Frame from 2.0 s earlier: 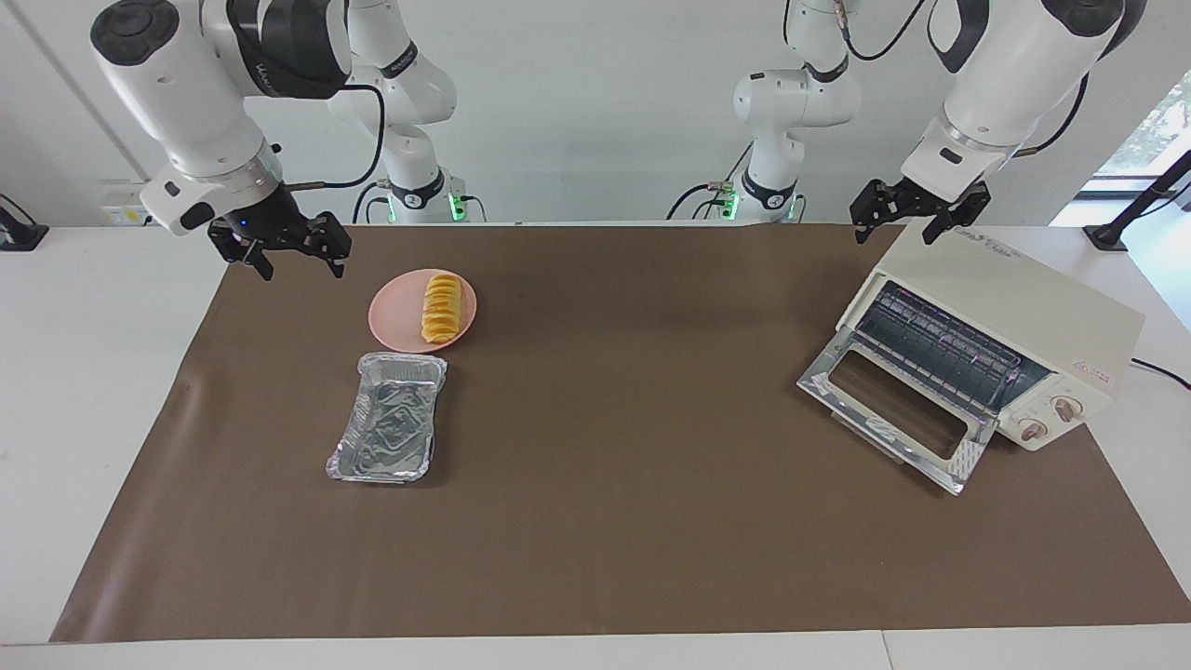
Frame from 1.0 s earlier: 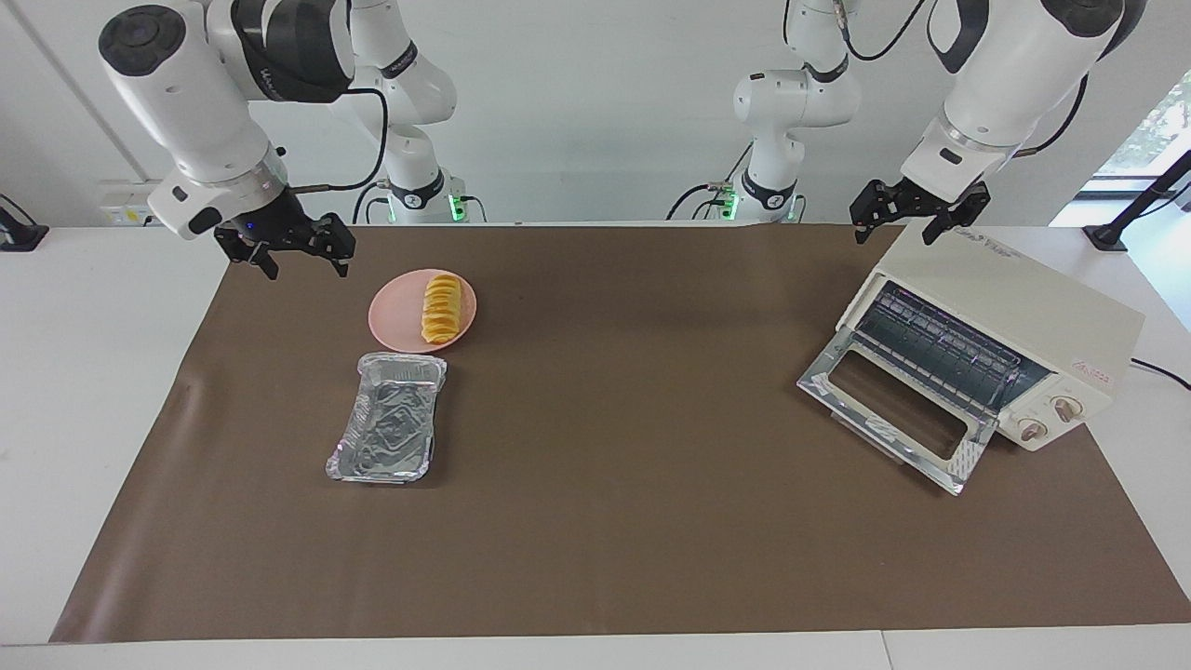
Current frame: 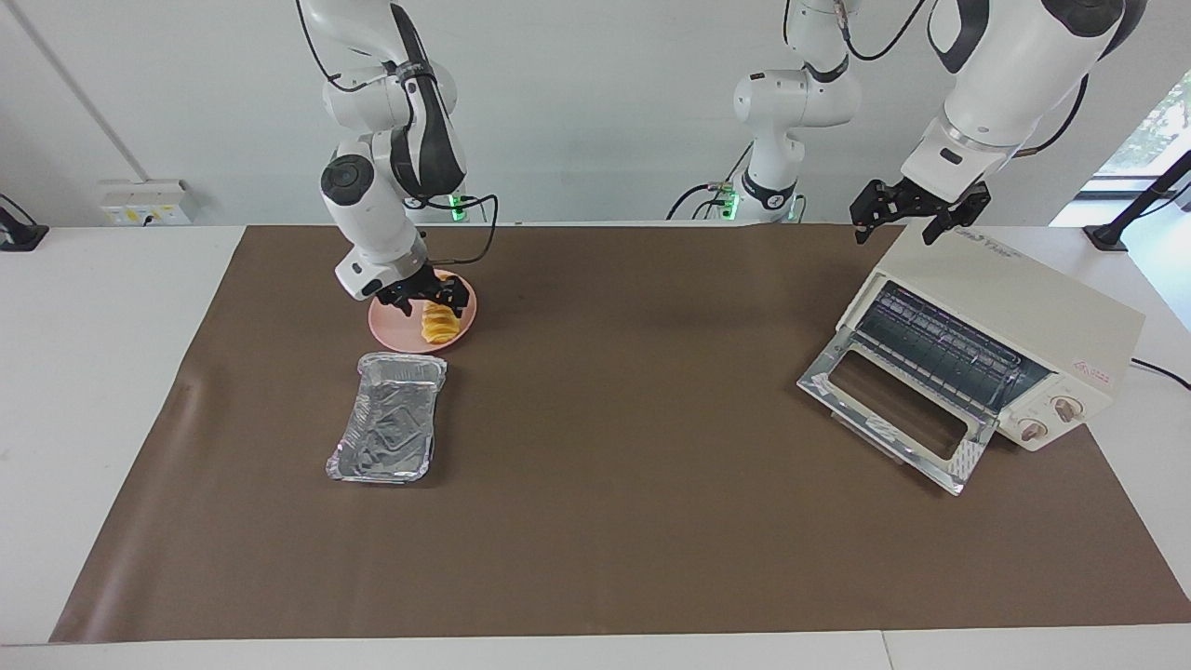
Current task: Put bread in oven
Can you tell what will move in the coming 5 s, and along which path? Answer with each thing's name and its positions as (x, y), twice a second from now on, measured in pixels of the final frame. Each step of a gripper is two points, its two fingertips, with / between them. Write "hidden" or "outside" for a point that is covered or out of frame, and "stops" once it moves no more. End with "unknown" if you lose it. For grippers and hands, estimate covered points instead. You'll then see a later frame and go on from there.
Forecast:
yellow ridged bread loaf: (441, 309) (443, 309) (442, 307) (431, 300) (390, 346) (368, 397) (393, 408) (400, 413) stops
robot's right gripper: (410, 313)/(456, 314) (426, 312)/(463, 313) (440, 313)/(450, 313) (430, 302)/(435, 302) (357, 334)/(362, 334) (359, 404)/(364, 404) (390, 416)/(395, 416) (393, 418)/(399, 418) (356, 420)/(400, 418) (322, 412)/(373, 407) (331, 408)/(364, 402)

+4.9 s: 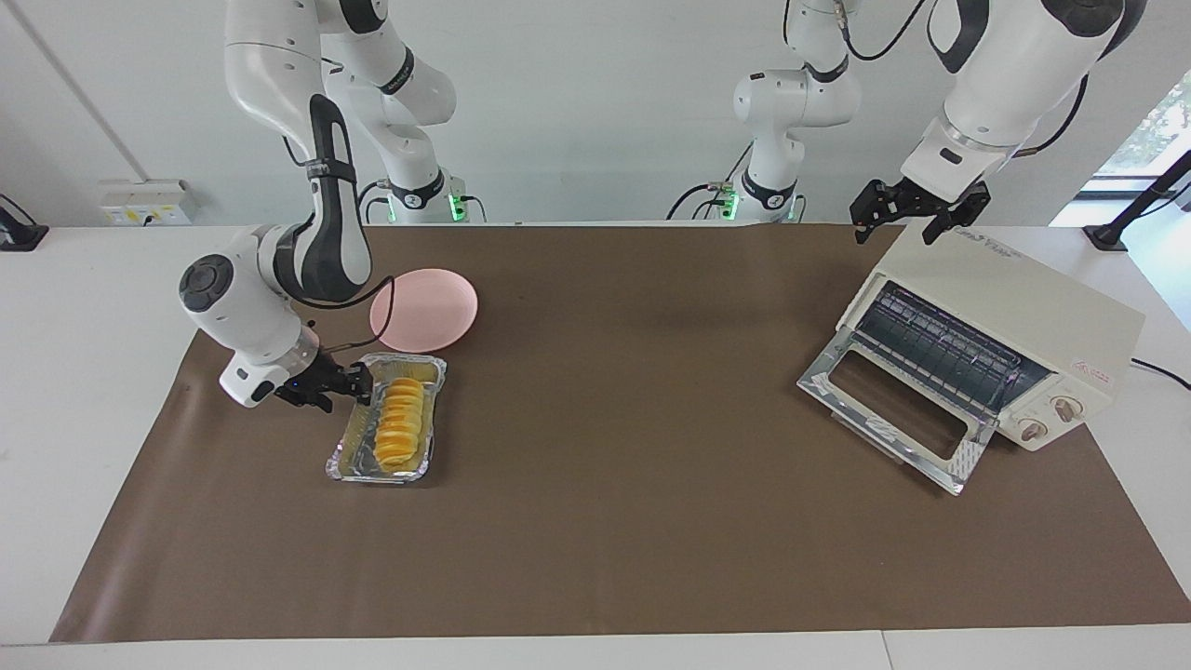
yellow ridged bread loaf: (400, 423) (392, 420) (467, 428) (595, 400) (634, 408) stops
aluminium foil tray: (389, 417) (388, 418) (461, 425) (594, 398) (635, 405) stops
robot's left gripper: (864, 239)/(927, 239) (864, 239)/(927, 239) (864, 239)/(927, 239) (864, 239)/(927, 239) (864, 239)/(927, 239) (864, 239)/(927, 239) (864, 239)/(927, 239) (864, 238)/(927, 238) (861, 238)/(924, 238) (838, 256)/(902, 257) (666, 328)/(728, 325)
robot's right gripper: (330, 408)/(366, 402) (344, 408)/(345, 408) (412, 412)/(413, 412) (563, 371)/(564, 371) (604, 385)/(605, 385) (604, 393)/(604, 393) (575, 389)/(608, 387) (448, 339)/(505, 335) (313, 274)/(377, 266) (276, 275)/(340, 271) (269, 274)/(334, 271)

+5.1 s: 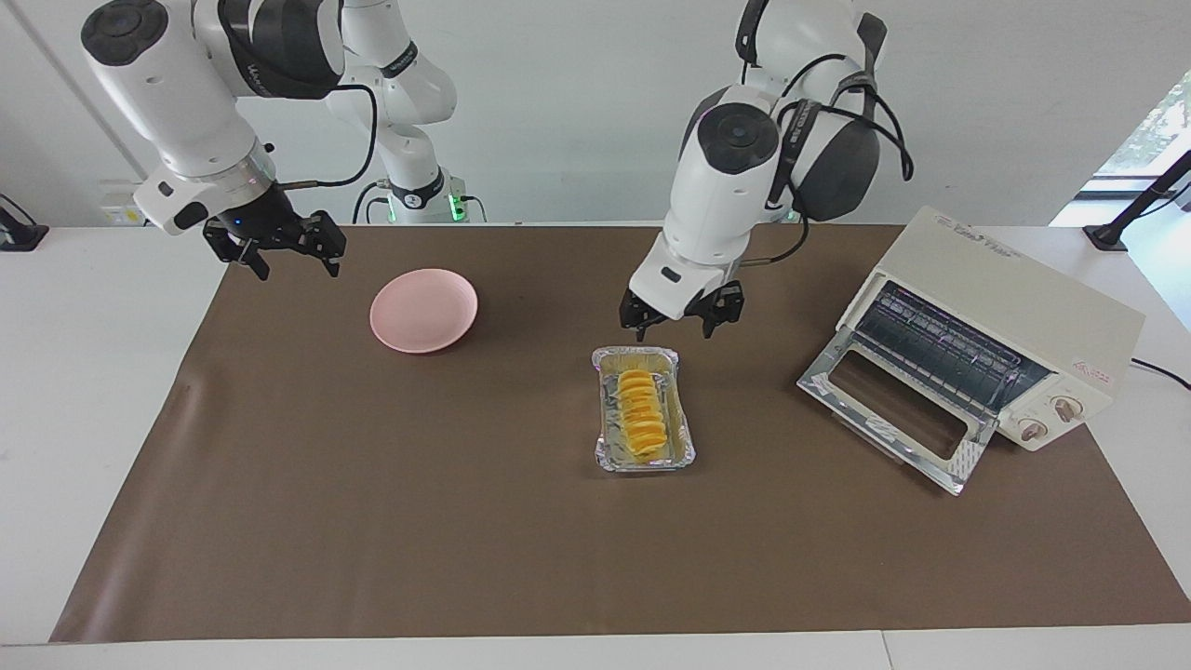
yellow ridged bread loaf: (640, 413) (640, 413) (640, 413) (640, 413) (642, 415) (674, 412) (748, 398) (840, 388) (893, 384) (919, 375) (925, 362)
aluminium foil tray: (642, 409) (642, 409) (642, 409) (642, 409) (644, 411) (677, 409) (755, 396) (851, 386) (903, 384) (925, 373) (933, 360)
robot's left gripper: (646, 335)/(708, 332) (582, 393)/(637, 388) (570, 398)/(623, 393) (568, 402)/(617, 397) (592, 406)/(601, 404) (614, 403)/(615, 403) (714, 391)/(715, 391) (806, 399)/(807, 398) (868, 402)/(868, 402) (889, 394)/(889, 393) (896, 379)/(897, 378)

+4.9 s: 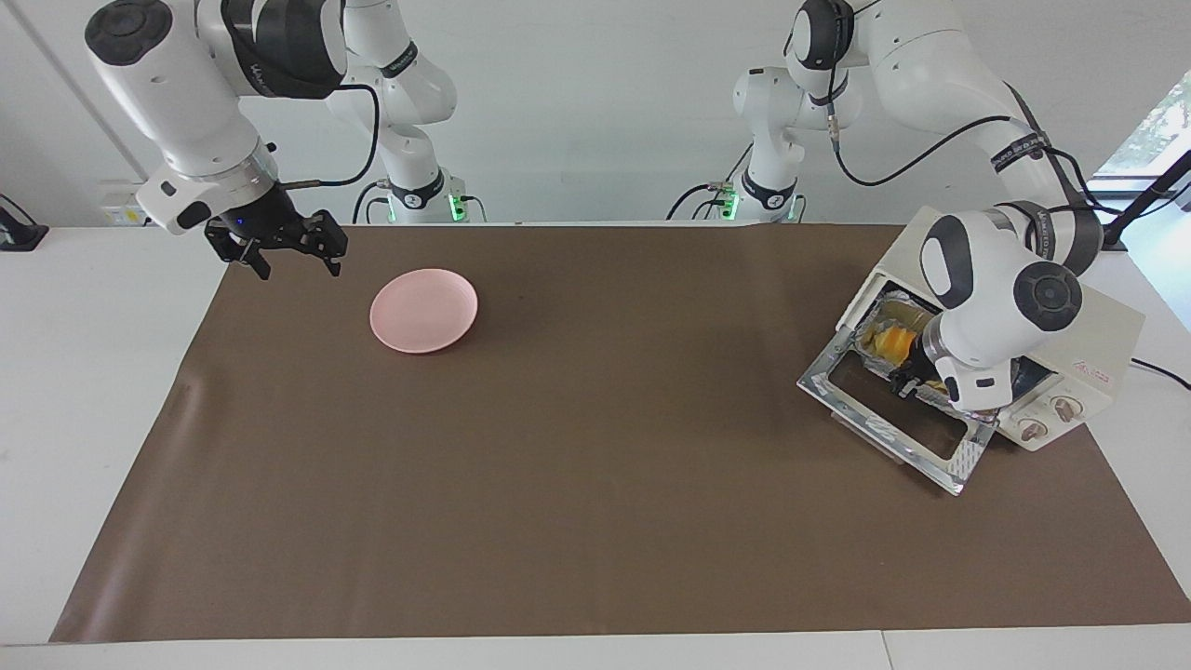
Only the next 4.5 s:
yellow ridged bread loaf: (925, 363) (928, 354) (930, 348) (941, 347) stops
robot's left gripper: (897, 380)/(898, 379) (898, 368)/(898, 367) (911, 363)/(912, 362) (914, 365)/(917, 362) (904, 387)/(933, 356) (894, 383)/(939, 353) (905, 296)/(964, 280) (910, 249)/(971, 240) (902, 222)/(966, 219) (903, 221)/(967, 220)

